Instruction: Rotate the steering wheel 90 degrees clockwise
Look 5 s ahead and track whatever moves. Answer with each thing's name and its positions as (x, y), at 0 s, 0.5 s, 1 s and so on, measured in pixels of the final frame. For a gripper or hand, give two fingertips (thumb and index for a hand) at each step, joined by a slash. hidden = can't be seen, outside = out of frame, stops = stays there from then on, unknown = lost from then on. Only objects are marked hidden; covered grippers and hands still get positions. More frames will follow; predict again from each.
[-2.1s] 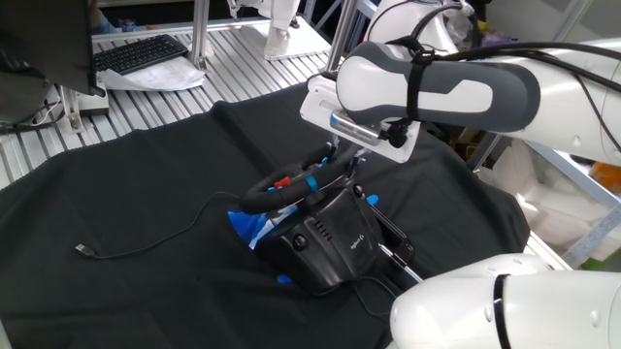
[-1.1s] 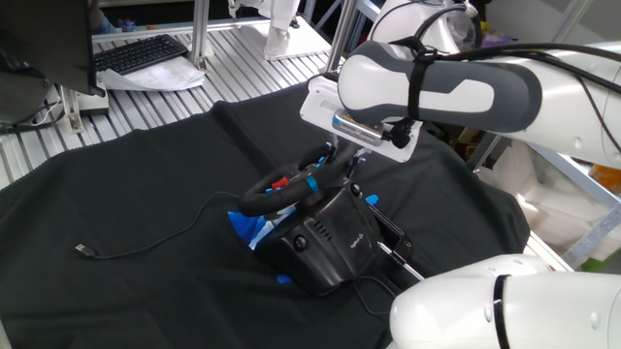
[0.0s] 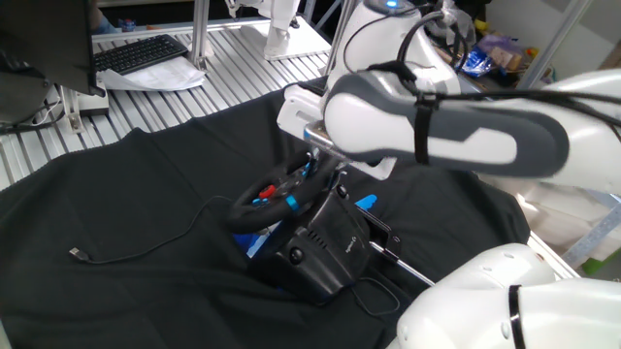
gripper: (328, 185)/(313, 178) (322, 185)/(308, 177) (315, 189)/(302, 180) (312, 195)/(298, 186) (312, 196)/(298, 187) (304, 203)/(291, 193) (298, 208)/(285, 197) (295, 209)/(282, 198) (291, 211)/(278, 200) stops

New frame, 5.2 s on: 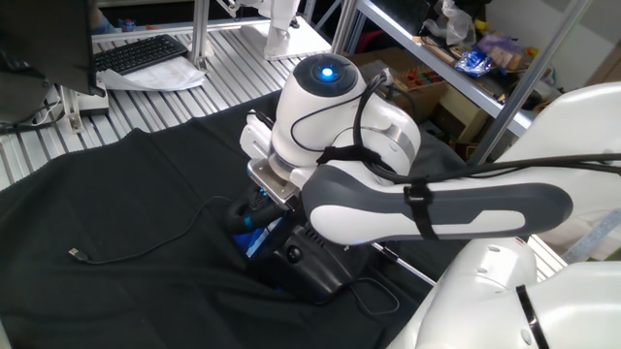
gripper: (286, 212)/(275, 201) (283, 214)/(272, 202) (281, 215)/(270, 203) (281, 216)/(270, 204) (281, 216)/(270, 204) (281, 216)/(270, 204) (293, 228)/(263, 195) (300, 220)/(264, 191) (310, 209)/(267, 187) (314, 202)/(269, 183) (314, 202)/(269, 183)

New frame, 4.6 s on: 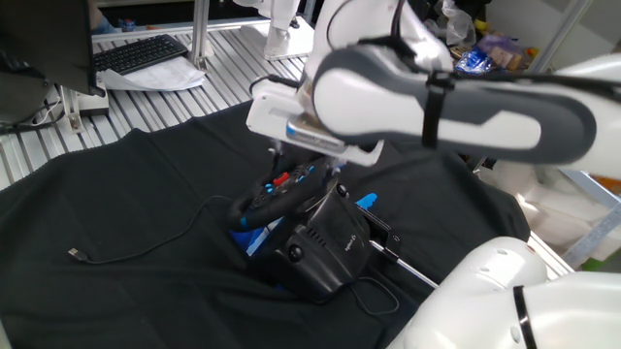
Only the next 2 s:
human hand: outside outside outside (112, 17)/(109, 27) (156, 29)/(153, 41)
gripper: (314, 202)/(269, 183) (314, 202)/(269, 183) (314, 202)/(269, 183) (313, 152)/(313, 152) (315, 138)/(315, 138)

